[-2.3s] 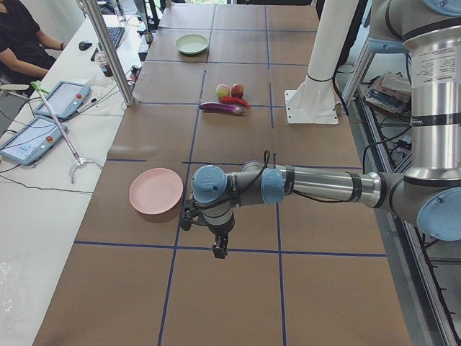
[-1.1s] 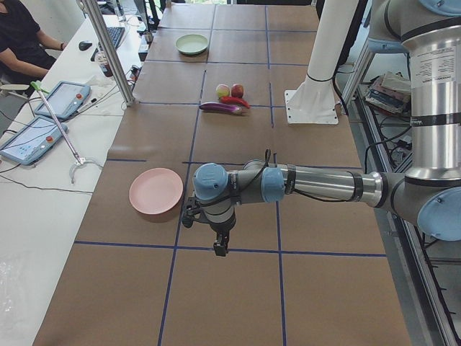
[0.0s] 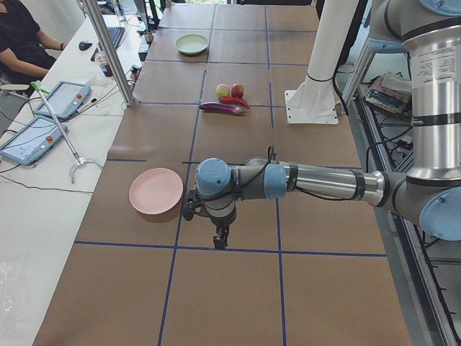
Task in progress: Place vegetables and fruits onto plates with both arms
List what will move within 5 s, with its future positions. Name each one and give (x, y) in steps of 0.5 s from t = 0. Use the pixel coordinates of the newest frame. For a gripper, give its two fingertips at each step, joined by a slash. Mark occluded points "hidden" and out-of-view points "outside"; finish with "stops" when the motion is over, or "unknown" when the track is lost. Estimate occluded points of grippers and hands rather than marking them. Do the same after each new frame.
red round fruit: (237, 91) (237, 91) (237, 91) (237, 91) (237, 91) (237, 91) (238, 87) (240, 78) (239, 63) (225, 54) (211, 46)
robot's left gripper: (224, 245)/(230, 219) (224, 245)/(230, 219) (221, 242)/(228, 217) (219, 241)/(227, 216) (219, 241)/(227, 216) (219, 241)/(227, 216) (219, 240)/(226, 215) (214, 230)/(221, 206) (205, 183)/(208, 163) (216, 137)/(217, 120) (224, 120)/(226, 106)
robot's right gripper: (246, 10)/(244, 5) (235, 23)/(234, 19) (228, 52)/(231, 48) (237, 79)/(242, 73) (239, 90)/(244, 82) (237, 96)/(242, 86) (236, 97)/(240, 88) (237, 87)/(240, 79) (238, 67)/(241, 59) (220, 47)/(221, 38) (203, 38)/(203, 30)

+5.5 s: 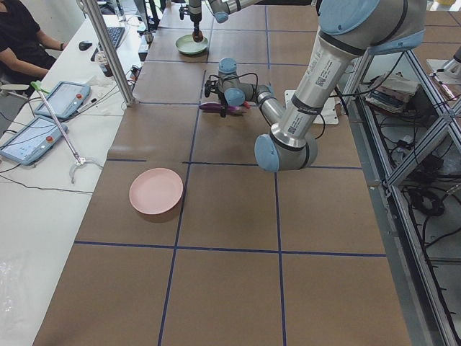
purple eggplant: (221, 108) (217, 108) (212, 108) (208, 107) (182, 136) (153, 167) (143, 183) (143, 191) (143, 195) stops
robot's left gripper: (223, 117)/(225, 104) (222, 114)/(225, 102) (223, 112)/(225, 105) (214, 111)/(215, 106) (182, 133)/(182, 128) (152, 170)/(154, 165) (144, 193)/(146, 187) (142, 196)/(148, 182) (143, 196)/(149, 181) (148, 184)/(152, 170) (170, 157)/(172, 143)
robot's right gripper: (200, 42)/(200, 34) (201, 42)/(201, 33) (201, 39)/(202, 32) (205, 43)/(208, 38) (216, 60)/(220, 55) (223, 75)/(227, 69) (225, 82)/(228, 74) (223, 88)/(227, 79) (222, 94)/(226, 85) (222, 97)/(226, 87) (221, 97)/(225, 89)

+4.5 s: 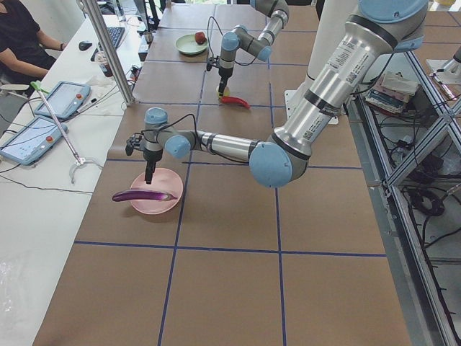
yellow-green peach: (223, 91) (219, 85) (213, 75) (201, 58) (192, 46) (190, 44) (188, 42) stops
red chili pepper: (235, 101) (234, 98) (234, 97) (234, 98) (234, 99) (234, 99) (235, 100) (228, 103) (214, 109) (201, 115) (188, 127)
robot's left gripper: (149, 183)/(153, 169) (171, 156)/(172, 142) (199, 128)/(197, 113) (223, 108)/(222, 94) (230, 99)/(231, 85) (228, 101)/(234, 89) (227, 102)/(234, 92) (226, 100)/(232, 92) (227, 99)/(230, 95) (206, 101)/(208, 97) (168, 140)/(168, 136)
robot's right gripper: (222, 97)/(226, 87) (221, 97)/(224, 89) (212, 81)/(215, 74) (200, 62)/(202, 54) (191, 49)/(195, 42) (191, 46)/(194, 38) (190, 44)/(193, 35) (189, 43)/(192, 34) (189, 42)/(193, 33) (195, 37)/(199, 29) (213, 38)/(216, 32)

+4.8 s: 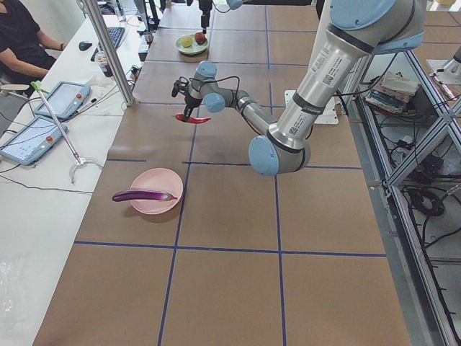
red chili pepper: (192, 119) (181, 140) (170, 162) (158, 183) stops
robot's left gripper: (183, 122)/(185, 117) (153, 168)/(153, 163) (146, 182)/(146, 176) (148, 181)/(148, 166) (167, 189)/(172, 171) (176, 209)/(186, 189) (181, 224)/(194, 202) (205, 242)/(214, 217) (220, 246)/(227, 220) (225, 238)/(231, 212) (228, 236)/(233, 210)
robot's right gripper: (207, 36)/(210, 30) (218, 41)/(220, 36) (220, 42)/(222, 36) (224, 40)/(226, 35) (233, 29)/(235, 23) (238, 15)/(238, 8) (246, 10)/(245, 4) (248, 9)/(248, 4) (247, 5)/(248, 0) stops

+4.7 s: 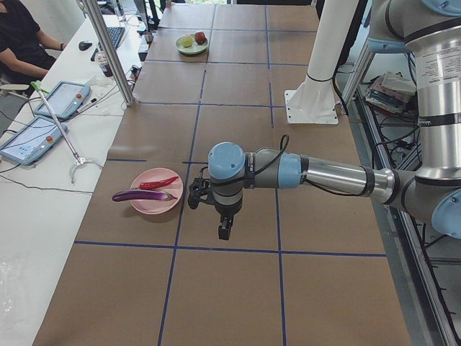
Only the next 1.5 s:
robot's left gripper: (226, 236)/(232, 210) (230, 237)/(235, 212) (233, 238)/(237, 212) (235, 243)/(239, 217)

